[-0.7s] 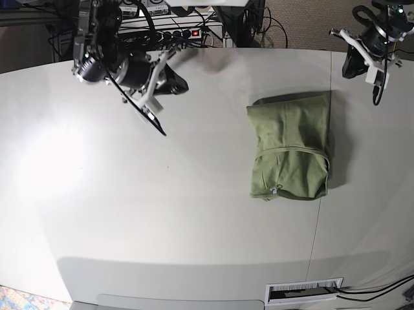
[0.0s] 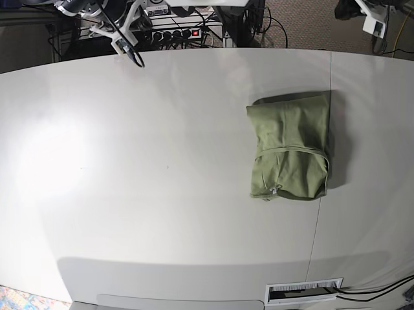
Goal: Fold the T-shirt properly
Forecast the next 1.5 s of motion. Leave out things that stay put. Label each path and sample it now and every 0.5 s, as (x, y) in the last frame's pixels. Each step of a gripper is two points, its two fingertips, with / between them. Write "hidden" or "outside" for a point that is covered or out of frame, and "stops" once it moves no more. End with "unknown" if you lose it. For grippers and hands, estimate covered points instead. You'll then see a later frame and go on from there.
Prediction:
robot's left gripper: (336, 16)/(335, 16) outside outside outside
robot's right gripper: (146, 17)/(146, 17) outside outside outside

